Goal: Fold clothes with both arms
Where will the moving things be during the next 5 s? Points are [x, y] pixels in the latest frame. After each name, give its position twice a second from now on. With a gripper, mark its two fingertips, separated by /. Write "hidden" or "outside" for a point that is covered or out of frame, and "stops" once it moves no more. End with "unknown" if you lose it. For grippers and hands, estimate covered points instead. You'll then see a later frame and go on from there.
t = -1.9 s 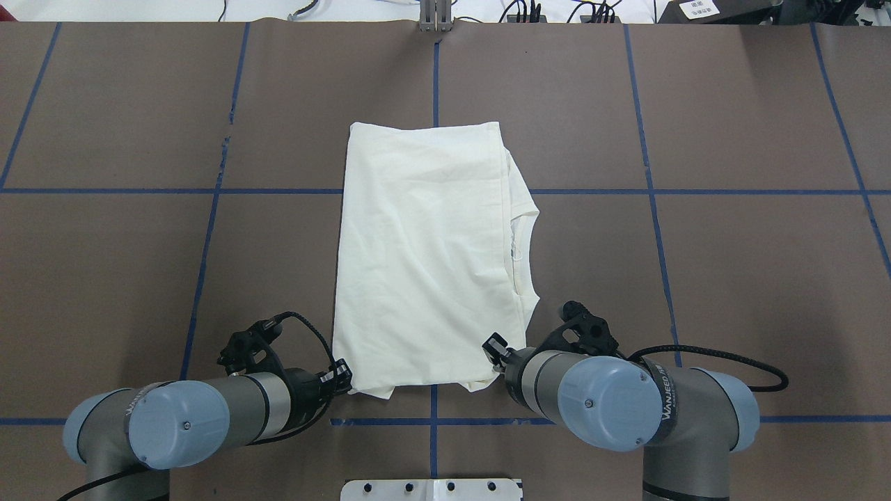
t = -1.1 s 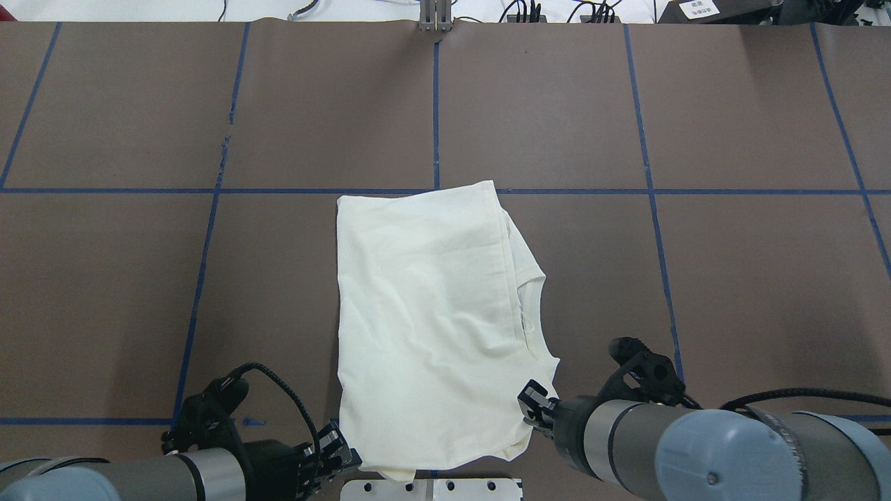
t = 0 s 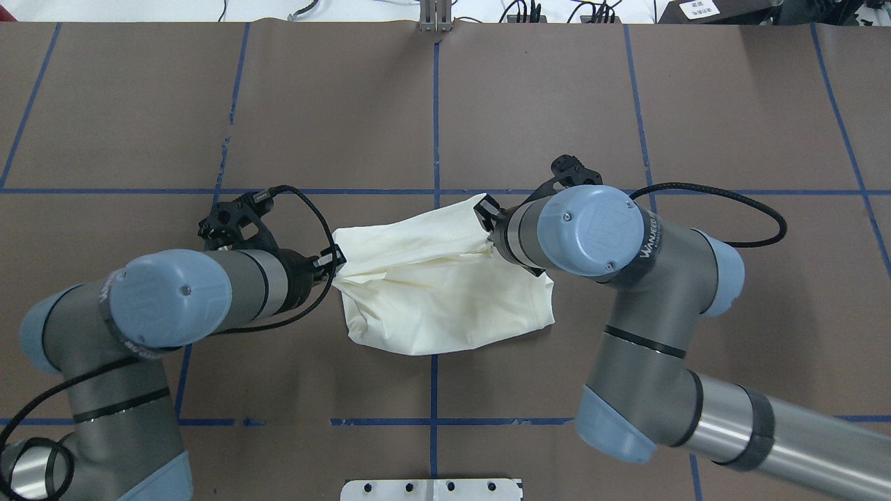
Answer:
white T-shirt: [445, 283] [436, 277] [433, 264] [432, 261] [432, 260] [438, 264] [444, 271] [447, 273] [452, 269] stops
robot's left gripper: [332, 274]/[333, 273] [332, 247]/[333, 246] [329, 219]/[331, 217] [319, 240]/[334, 234] [349, 283]/[349, 283] [378, 305]/[378, 305] [398, 360]/[398, 360] [401, 379]/[402, 379] [373, 384]/[373, 384] [388, 331]/[388, 331] [411, 309]/[412, 309]
robot's right gripper: [493, 237]/[495, 239] [466, 209]/[468, 210] [468, 199]/[470, 201] [472, 197]/[474, 199] [472, 197]/[474, 199] [474, 199]/[475, 201] [477, 201]/[479, 203] [481, 201]/[482, 203] [492, 183]/[501, 194] [522, 147]/[559, 178] [515, 143]/[554, 173]

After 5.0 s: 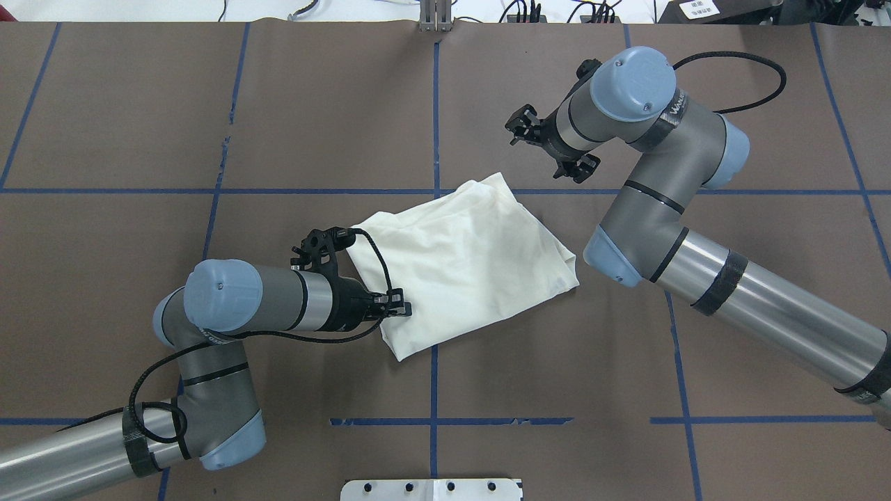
robot's left gripper: [411, 309]/[412, 309] [403, 306]/[403, 306] [344, 292]/[344, 292] [203, 245]/[203, 245] outside outside outside outside outside outside outside
robot's right gripper: [515, 143]/[554, 173] [516, 142]/[555, 172] [535, 134]/[575, 163] [661, 99]/[705, 125] [862, 83]/outside outside outside outside outside outside outside

